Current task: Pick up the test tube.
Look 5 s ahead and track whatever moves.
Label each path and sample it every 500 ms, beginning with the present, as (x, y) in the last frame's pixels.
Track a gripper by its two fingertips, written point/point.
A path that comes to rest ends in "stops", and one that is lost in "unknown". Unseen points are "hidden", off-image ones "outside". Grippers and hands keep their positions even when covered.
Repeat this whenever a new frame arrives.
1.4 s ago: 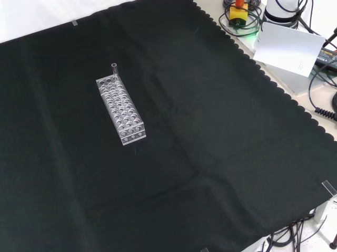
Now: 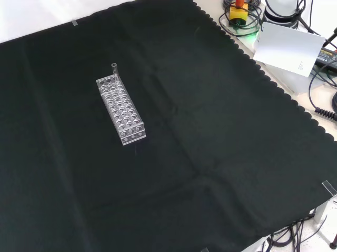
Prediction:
clear glass test tube: (116, 78) (116, 78) (116, 78) (116, 78) (116, 78) (116, 78) (117, 79) (118, 78) (114, 77) (112, 75) (108, 68)
gripper: outside outside (96, 27)/(130, 27) (97, 47)/(127, 45) (99, 56)/(126, 54) (100, 64)/(124, 64) (103, 72)/(124, 72) (107, 74)/(123, 73) (105, 71)/(118, 71) (104, 68)/(116, 68) (101, 60)/(112, 60)

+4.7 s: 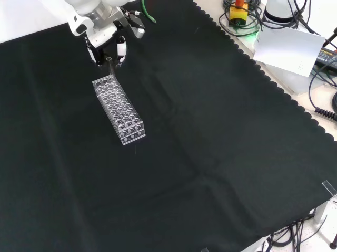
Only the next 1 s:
clear glass test tube: (112, 74) (106, 64) (100, 55)
gripper: (104, 66)/(116, 66) (98, 56)/(110, 56) (92, 46)/(104, 46)

